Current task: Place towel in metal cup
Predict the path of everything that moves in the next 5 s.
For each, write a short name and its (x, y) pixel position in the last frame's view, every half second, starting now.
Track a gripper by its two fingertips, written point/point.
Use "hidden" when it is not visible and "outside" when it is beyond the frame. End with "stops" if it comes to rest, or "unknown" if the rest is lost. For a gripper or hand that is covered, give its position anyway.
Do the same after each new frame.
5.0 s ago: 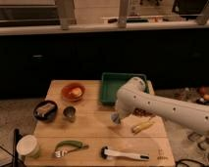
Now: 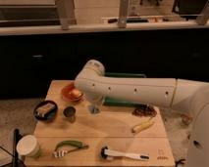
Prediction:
small blue-grey towel: (94, 109) (92, 109) (89, 110) (87, 110) (84, 110) (82, 110) (80, 110) (77, 111) (75, 111) (72, 111) (70, 111)
robot's right gripper: (97, 108)/(96, 107) (94, 108)/(93, 107) (90, 107)/(89, 107) (87, 107)/(85, 106) (82, 107)/(81, 106) (80, 107)/(78, 107) (77, 108)/(76, 107) (75, 108)/(74, 107) (73, 108)/(72, 108) (73, 109)/(71, 109) (72, 109)/(71, 109)

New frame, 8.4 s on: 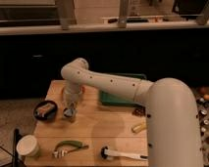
robot's right gripper: (72, 110)/(70, 110) (72, 110)/(70, 110) (72, 110)/(70, 110) (69, 111)/(68, 111) (69, 111)/(67, 111) (75, 111)/(60, 112) (79, 110)/(55, 112) (79, 110)/(55, 112) stops

